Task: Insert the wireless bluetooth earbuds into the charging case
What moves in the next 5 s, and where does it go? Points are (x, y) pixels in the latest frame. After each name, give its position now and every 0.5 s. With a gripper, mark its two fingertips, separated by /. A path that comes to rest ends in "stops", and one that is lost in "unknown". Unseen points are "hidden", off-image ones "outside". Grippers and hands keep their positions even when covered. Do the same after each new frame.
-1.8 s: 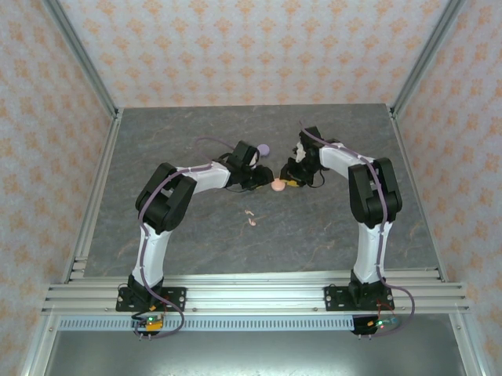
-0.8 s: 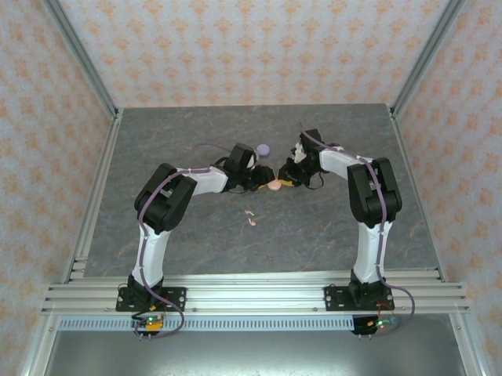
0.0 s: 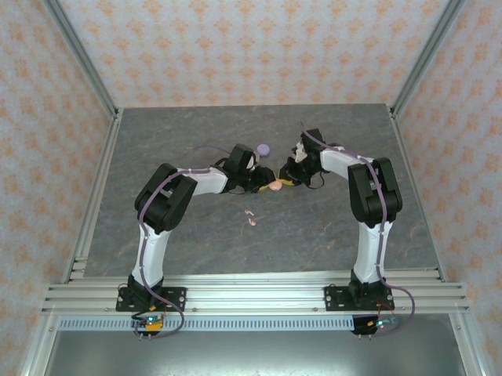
pink charging case: (275, 185) (275, 185) (276, 185) (278, 185) (278, 185) (278, 185) (271, 171) (269, 157) (271, 160) stops
robot's left gripper: (269, 184)/(275, 180) (270, 185)/(275, 180) (272, 185)/(277, 181) (272, 185)/(277, 181) (273, 184)/(279, 180) (275, 183)/(278, 181) (266, 166)/(269, 165) (266, 154)/(269, 154) (269, 157)/(270, 157) stops
robot's right gripper: (279, 180)/(282, 182) (279, 180)/(283, 182) (280, 179)/(284, 182) (280, 180)/(284, 182) (281, 180)/(284, 182) (281, 179)/(286, 182) (300, 168)/(307, 173) (293, 157)/(299, 161) (280, 156)/(285, 158) (277, 158)/(280, 159) (277, 160)/(278, 160)

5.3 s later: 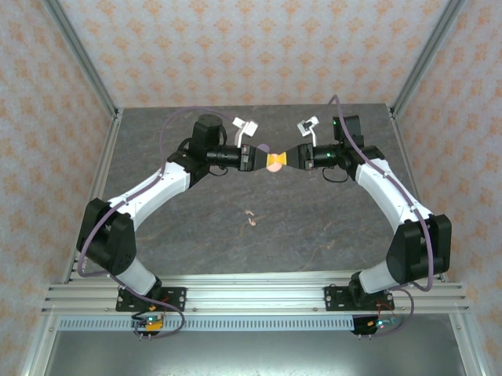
pink charging case: (274, 163) (274, 162) (273, 160) (273, 161) (272, 164) (271, 168) (271, 169) (270, 171) (267, 175) (263, 180) (259, 184)
robot's left gripper: (272, 159)/(274, 160) (271, 159)/(275, 161) (271, 162)/(276, 164) (275, 166)/(276, 167) (272, 168)/(274, 170) (272, 171)/(274, 175) (273, 172)/(274, 176) (272, 177)/(274, 181) (269, 176)/(271, 180) (261, 185)/(263, 189) (260, 188)/(262, 193)
robot's right gripper: (278, 161)/(279, 161) (278, 160)/(279, 160) (278, 157)/(279, 158) (278, 158)/(280, 158) (281, 161)/(288, 162) (281, 166)/(288, 165) (277, 170)/(284, 170) (278, 167)/(287, 167) (282, 163)/(293, 164) (289, 185)/(301, 187) (275, 192)/(285, 195)

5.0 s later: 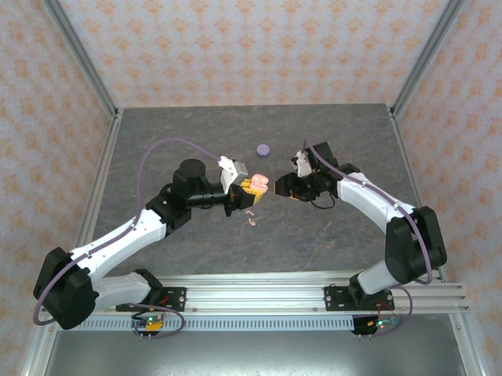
pink earbud: (249, 212) (249, 212) (249, 212) (249, 212) (249, 212) (251, 211) hidden hidden (262, 204) stops
robot's right gripper: (275, 192)/(285, 194) (268, 194)/(278, 196) (256, 198)/(266, 199) (248, 206)/(259, 205) (248, 210)/(259, 209) (250, 209)/(261, 208) (259, 203)/(268, 201) (257, 201)/(267, 200) (255, 201)/(263, 200) (258, 203)/(265, 202) (260, 203)/(264, 202)

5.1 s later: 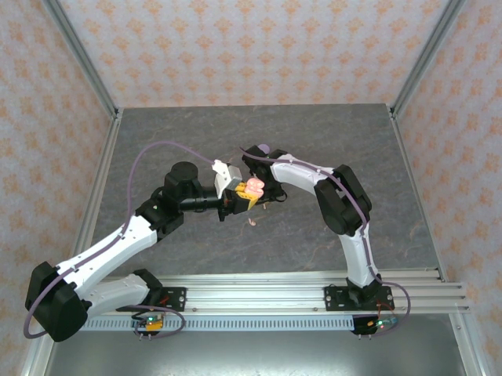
pink charging case: (254, 188) (254, 189) (255, 184) (255, 181) (256, 179) (257, 177) (258, 176) (258, 174) stops
pink earbud: (264, 205) (273, 202) (278, 192) (281, 181) (273, 172) (266, 165) (261, 167) (257, 169) stops
robot's left gripper: (255, 193)/(257, 197) (255, 194)/(257, 198) (256, 192)/(258, 196) (256, 184)/(258, 188) (257, 182)/(260, 185) (259, 182)/(261, 185) (259, 182)/(262, 185) (259, 180)/(262, 182) (259, 177)/(261, 180) stops
robot's right gripper: (260, 203)/(264, 202) (270, 199)/(274, 199) (278, 191)/(281, 191) (280, 175)/(283, 176) (278, 162)/(281, 162) (264, 159)/(266, 159) (258, 161)/(260, 161) (256, 163)/(258, 163) stops

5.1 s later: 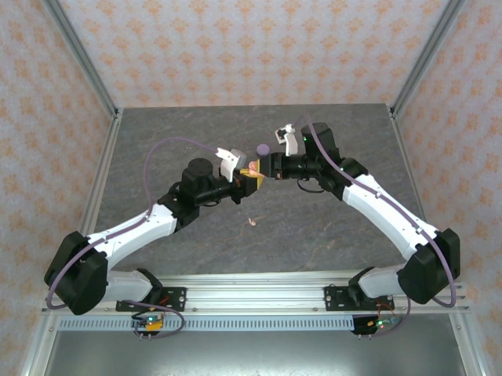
pink charging case: (256, 171) (256, 171) (256, 171) (255, 170) (256, 171) (257, 171) (257, 170) (254, 168) (249, 168) (245, 168) (244, 168)
pink earbud: (259, 171) hidden hidden hidden hidden hidden (255, 169) (252, 168) (248, 168) (243, 168) (243, 169)
robot's left gripper: (258, 175)/(261, 177) (258, 175)/(261, 177) (258, 175)/(261, 177) (257, 174)/(261, 176) (258, 174)/(261, 176) (260, 176)/(263, 179) (260, 174)/(263, 177) (255, 172)/(258, 175) (248, 173)/(251, 176) stops
robot's right gripper: (256, 166)/(260, 166) (255, 169)/(260, 169) (254, 170)/(262, 170) (255, 170)/(264, 170) (253, 173)/(261, 172) (252, 173)/(259, 173) (264, 163)/(273, 163) (279, 177)/(290, 178) (258, 212)/(268, 212) (250, 221)/(260, 220) (251, 222)/(260, 220)

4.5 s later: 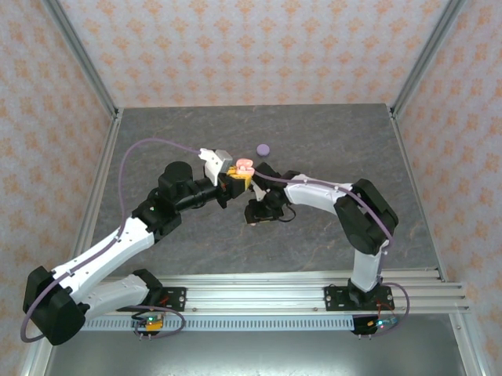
pink earbud: (252, 222) hidden hidden (279, 213) stops
robot's right gripper: (250, 221)/(260, 220) (251, 222)/(260, 220) (265, 219)/(273, 216) (274, 207)/(283, 204) (278, 206)/(281, 205) (280, 201)/(280, 201) (282, 205)/(282, 205) (285, 209)/(285, 209) (286, 215)/(286, 215) (278, 210)/(288, 208) (273, 213)/(284, 209)

